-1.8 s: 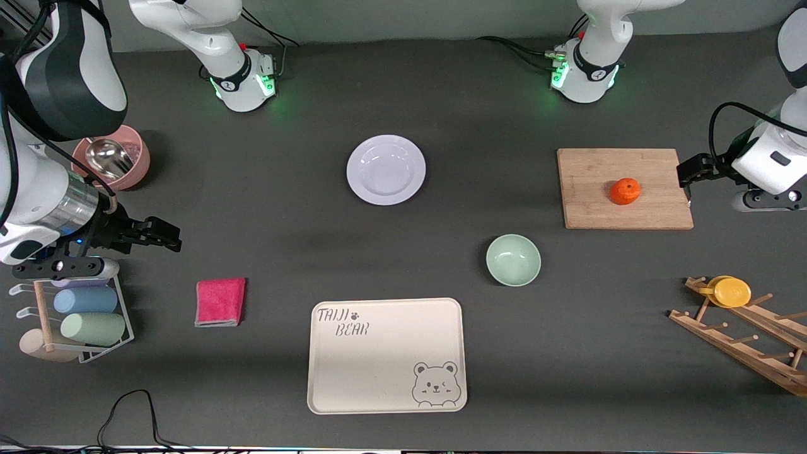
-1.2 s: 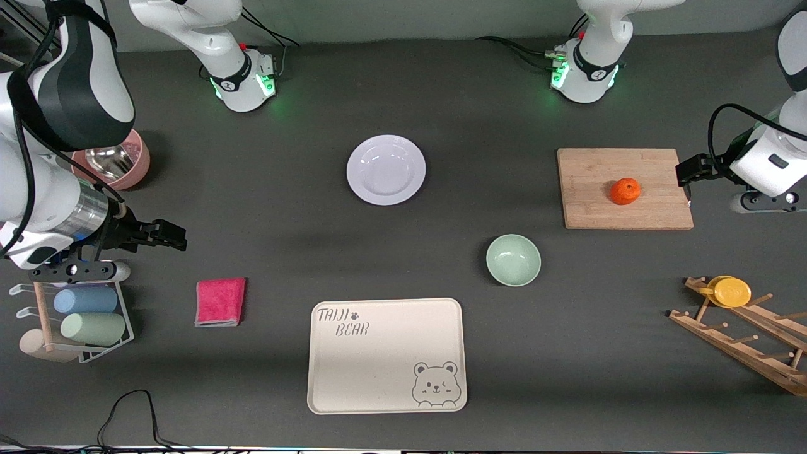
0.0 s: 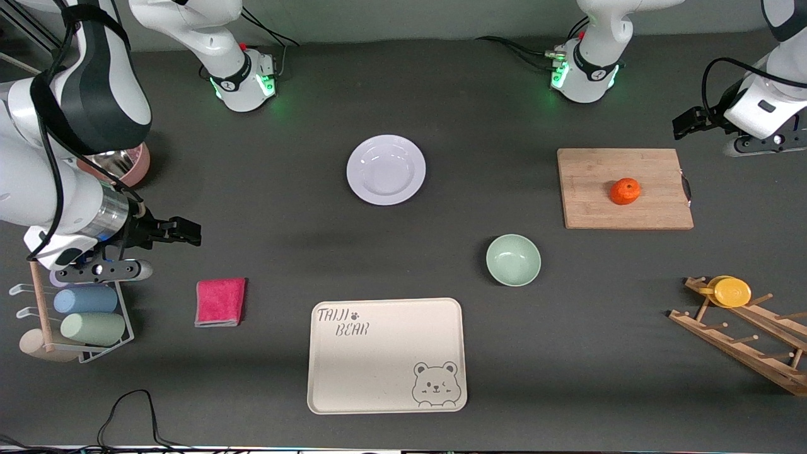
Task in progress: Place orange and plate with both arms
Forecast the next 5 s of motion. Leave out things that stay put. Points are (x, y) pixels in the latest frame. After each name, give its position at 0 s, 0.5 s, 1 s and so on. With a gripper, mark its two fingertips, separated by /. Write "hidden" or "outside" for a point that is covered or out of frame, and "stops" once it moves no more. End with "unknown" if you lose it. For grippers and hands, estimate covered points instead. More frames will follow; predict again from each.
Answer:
orange: (625, 190) (625, 190) (625, 190) (625, 190) (625, 190) (628, 189) (650, 175) (671, 162) (682, 155) hidden hidden
robot's left gripper: (678, 135)/(725, 130) (647, 160)/(687, 156) (621, 188)/(655, 185) (615, 196)/(647, 191) (617, 196)/(642, 192) (618, 195)/(640, 192) (652, 187)/(678, 183) (687, 159)/(720, 156) (629, 162)/(660, 160) (483, 176)/(510, 170) (406, 172)/(428, 164)
robot's right gripper: (153, 244)/(197, 241) (163, 246)/(207, 243) (169, 246)/(212, 242) (184, 239)/(225, 236) (216, 223)/(247, 221) (232, 213)/(251, 211) (251, 203)/(264, 198) (269, 195)/(279, 188) (285, 191)/(293, 181) (303, 188)/(310, 176) (314, 188)/(320, 176)

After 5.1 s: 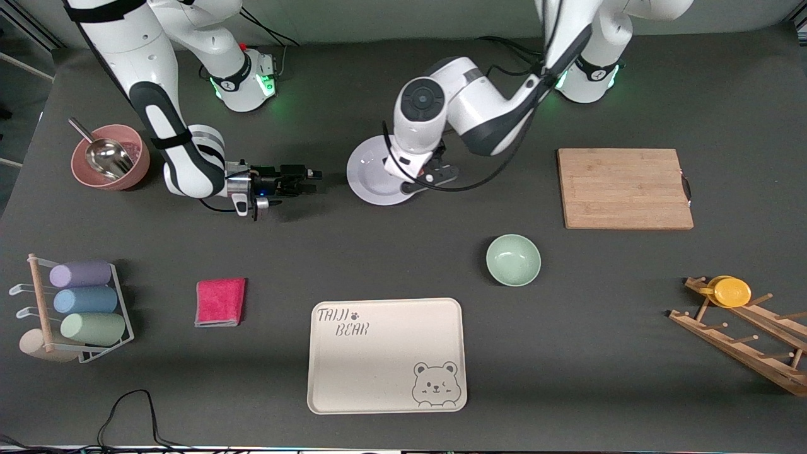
orange: hidden hidden hidden hidden (387, 168) (387, 168) (387, 168) (388, 168) (389, 170) (391, 190) (392, 219)
white round plate: (386, 169) (386, 169) (386, 169) (386, 169) (386, 169) (386, 169) (386, 169) (387, 169) (388, 172) (389, 192) (391, 222)
robot's left gripper: (400, 170)/(422, 162) (378, 169)/(398, 161) (374, 172)/(398, 162) (373, 176)/(402, 164) (434, 205)/(470, 194) (560, 211)/(603, 205) (664, 202)/(712, 198) (672, 199)/(721, 196) (673, 204)/(722, 199) (691, 217)/(740, 211) (684, 217)/(733, 212)
robot's right gripper: (317, 187)/(322, 175) (319, 186)/(325, 175) (326, 187)/(331, 175) (331, 186)/(336, 174) (339, 183)/(345, 171) (350, 180)/(357, 168) (355, 179)/(359, 172) (358, 176)/(359, 175) (359, 176)/(360, 176) (359, 180)/(360, 179) (358, 190)/(359, 189)

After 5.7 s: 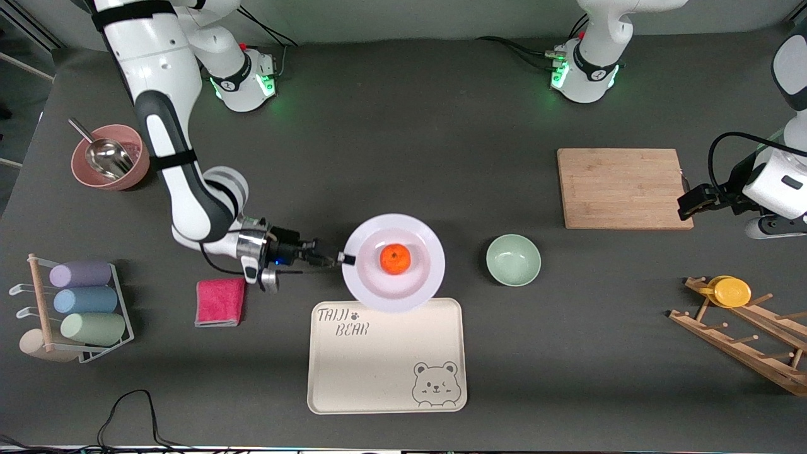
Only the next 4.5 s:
orange: (395, 259) (405, 329) (395, 359) stops
white round plate: (393, 262) (404, 334) (393, 363) stops
robot's left gripper: (683, 216)/(732, 211) (687, 210)/(736, 203) (679, 198)/(729, 192) (658, 190)/(708, 187) (654, 185)/(703, 182) (645, 175)/(695, 171) (647, 171)/(697, 167) (657, 169)/(707, 164) (650, 167)/(701, 162) (651, 167)/(702, 162)
robot's right gripper: (356, 261)/(356, 261) (368, 329)/(368, 329) (355, 361)/(355, 361) (357, 358)/(358, 358) (339, 358)/(353, 352) (288, 360)/(313, 343) (203, 308)/(242, 291) (145, 228)/(191, 221) (103, 198)/(155, 193) (89, 182)/(139, 179)

